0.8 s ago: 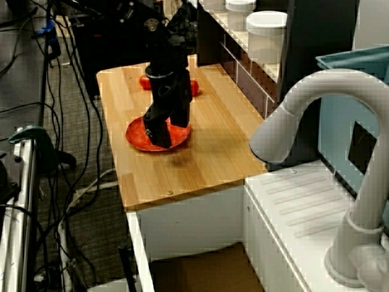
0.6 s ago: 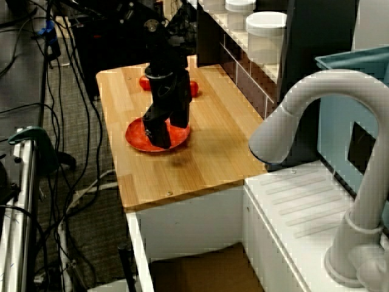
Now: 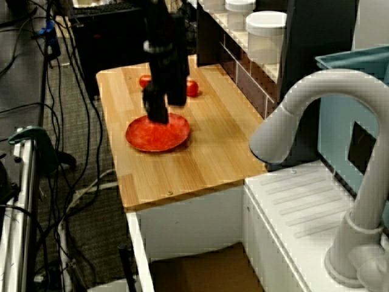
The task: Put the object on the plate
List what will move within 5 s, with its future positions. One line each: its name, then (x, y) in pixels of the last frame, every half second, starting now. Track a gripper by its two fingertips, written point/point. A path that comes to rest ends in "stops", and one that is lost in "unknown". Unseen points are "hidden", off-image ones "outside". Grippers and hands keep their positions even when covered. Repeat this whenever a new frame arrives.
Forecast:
red sausage: (169, 85) (169, 85) (169, 85) (169, 85) (169, 85) (169, 85) (169, 85) (168, 85) (167, 85) (166, 74) (170, 83)
black robot gripper: (160, 122)/(177, 105) (159, 71)/(173, 57) (161, 72)/(172, 57) (163, 73)/(172, 57) (162, 77)/(168, 61) (161, 80)/(167, 64) (159, 87)/(165, 71) (158, 89)/(164, 75) (158, 91)/(163, 79) (155, 79)/(162, 68) (157, 89)/(165, 77)

